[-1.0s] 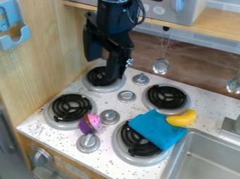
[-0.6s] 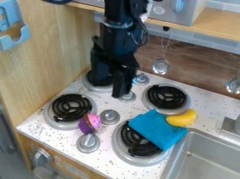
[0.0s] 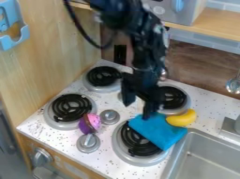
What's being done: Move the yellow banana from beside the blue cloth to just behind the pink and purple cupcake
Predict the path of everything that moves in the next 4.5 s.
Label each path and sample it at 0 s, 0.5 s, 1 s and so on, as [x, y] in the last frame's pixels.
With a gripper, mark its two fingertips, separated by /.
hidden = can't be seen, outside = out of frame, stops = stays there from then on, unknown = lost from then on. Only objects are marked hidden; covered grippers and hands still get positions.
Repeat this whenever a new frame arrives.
yellow banana: [182, 119] [182, 119] [182, 119] [179, 120] [167, 116] [142, 106] [116, 95] [107, 98] [101, 100] [100, 102]
black robot gripper: [126, 105]/[145, 119] [153, 108]/[170, 124] [166, 112]/[182, 127] [168, 117]/[181, 129] [160, 116]/[170, 126] [135, 106]/[145, 115] [110, 96]/[121, 104] [100, 100]/[112, 105] [94, 104]/[107, 108] [90, 107]/[108, 110]

